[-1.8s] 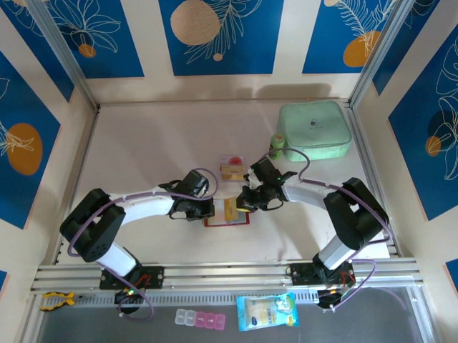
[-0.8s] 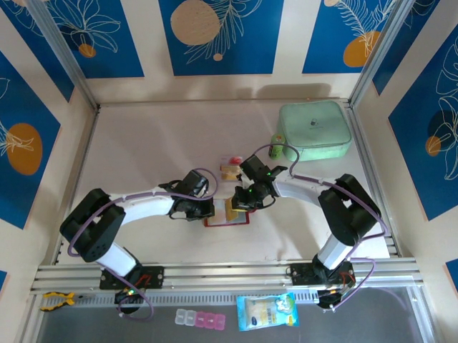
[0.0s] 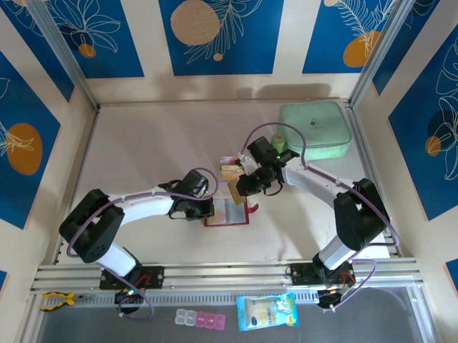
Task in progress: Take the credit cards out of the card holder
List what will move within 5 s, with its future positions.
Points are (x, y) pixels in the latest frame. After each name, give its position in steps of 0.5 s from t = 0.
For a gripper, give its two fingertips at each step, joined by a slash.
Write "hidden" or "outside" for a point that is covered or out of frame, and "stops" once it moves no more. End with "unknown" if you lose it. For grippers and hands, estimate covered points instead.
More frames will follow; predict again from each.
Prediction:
gold credit card: (237, 191) (236, 174) (234, 161) (233, 166) (233, 169) (233, 169) hidden hidden hidden hidden hidden
robot's right gripper: (240, 193)/(240, 193) (242, 173)/(242, 173) (240, 161)/(240, 161) (239, 166)/(239, 165) (239, 165)/(240, 163) (229, 184)/(230, 183) (224, 205)/(224, 205) (221, 209)/(222, 209) (218, 212)/(223, 212) (218, 212)/(222, 212) (221, 212)/(226, 212)

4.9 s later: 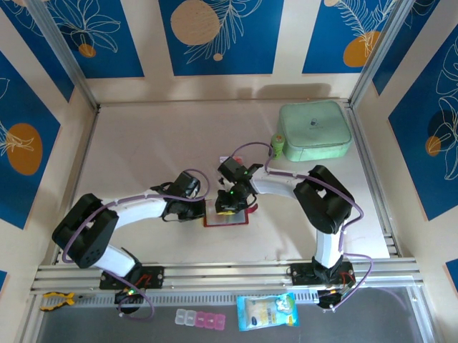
robot's left gripper: (203, 214)/(203, 214) (202, 214)/(203, 214) (202, 212)/(203, 212) (207, 207)/(211, 205) (214, 208)/(219, 205) (218, 207)/(222, 206) (222, 206)/(227, 204) (231, 206)/(238, 204) (237, 213)/(246, 210) (235, 210)/(245, 207) (213, 203)/(222, 200)
robot's right gripper: (220, 212)/(225, 212) (223, 212)/(228, 212) (226, 213)/(230, 214) (226, 214)/(230, 215) (227, 213)/(229, 214) (227, 213)/(230, 214) (235, 202)/(240, 204) (254, 202)/(263, 203) (257, 205)/(264, 206) (254, 209)/(257, 210) (253, 208)/(258, 208)

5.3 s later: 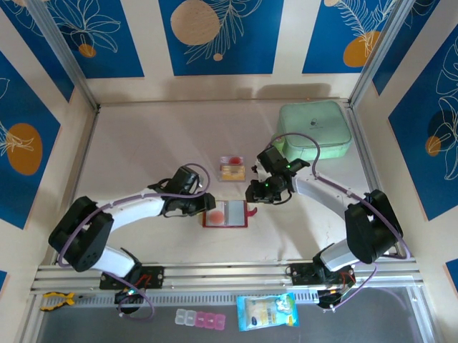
robot's left gripper: (205, 209)/(214, 206) (207, 214)/(214, 211) (209, 212)/(212, 211) (207, 212)/(208, 212) (207, 213)/(207, 213) (207, 213)/(207, 213) (207, 214)/(207, 214) (207, 214)/(207, 213) (207, 214)/(207, 213) (209, 210)/(209, 210) (210, 214)/(211, 214)
robot's right gripper: (249, 201)/(255, 201) (238, 203)/(244, 203) (231, 206)/(236, 206) (225, 209)/(231, 210) (222, 209)/(227, 210) (221, 211)/(225, 211) (221, 211)/(225, 212) (223, 211)/(227, 211) stops

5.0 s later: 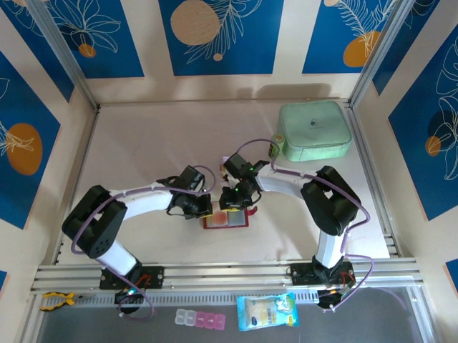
red and white credit card: (219, 214) (219, 214) (219, 214) (219, 214) (220, 213) (223, 213) (229, 211) (231, 203) (237, 178) (236, 160) (234, 155)
robot's right gripper: (224, 209)/(229, 209) (224, 211)/(229, 211) (222, 211)/(226, 212) (223, 211)/(226, 212) (225, 211)/(225, 211) (229, 209)/(230, 210) (234, 209)/(235, 209) (235, 201)/(235, 201) (242, 178)/(242, 178) (240, 155)/(240, 154) (238, 151)/(238, 151)

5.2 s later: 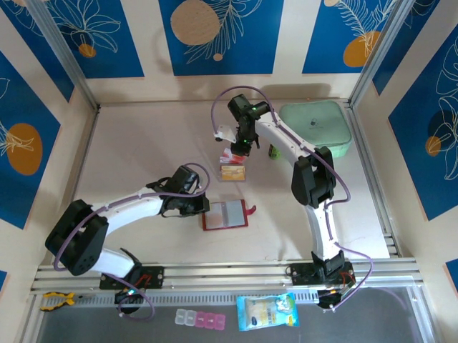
robot's left gripper: (206, 209)/(208, 209) (205, 210)/(207, 209) (202, 210)/(204, 209) (202, 209)/(204, 209) (201, 215)/(202, 215) (202, 215)/(203, 215) (202, 217)/(203, 216) (201, 217)/(203, 216) (201, 217)/(203, 216) (203, 211)/(206, 210) (207, 212)/(213, 210)
robot's right gripper: (237, 153)/(238, 151) (236, 157)/(237, 155) (234, 163)/(234, 163) (226, 190)/(226, 190) (219, 202)/(219, 202) (215, 207)/(217, 207) (213, 210)/(218, 211) (215, 214)/(220, 215) (218, 214)/(223, 214) stops

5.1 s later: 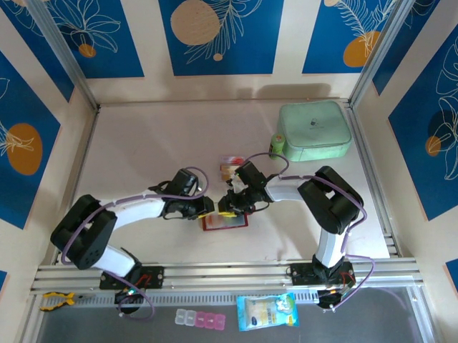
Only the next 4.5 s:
robot's left gripper: (208, 213)/(213, 210) (212, 213)/(216, 211) (213, 212)/(217, 210) (225, 207)/(231, 205) (231, 211)/(240, 208) (230, 209)/(237, 206) (211, 207)/(216, 205) (207, 211)/(208, 211) (206, 215)/(206, 215) (205, 216)/(206, 216)
robot's right gripper: (219, 212)/(224, 213) (219, 212)/(224, 213) (223, 206)/(227, 207) (237, 197)/(241, 199) (242, 196)/(247, 199) (241, 200)/(246, 202) (230, 206)/(234, 208) (221, 209)/(224, 210) (220, 212)/(224, 213) (219, 212)/(222, 213)

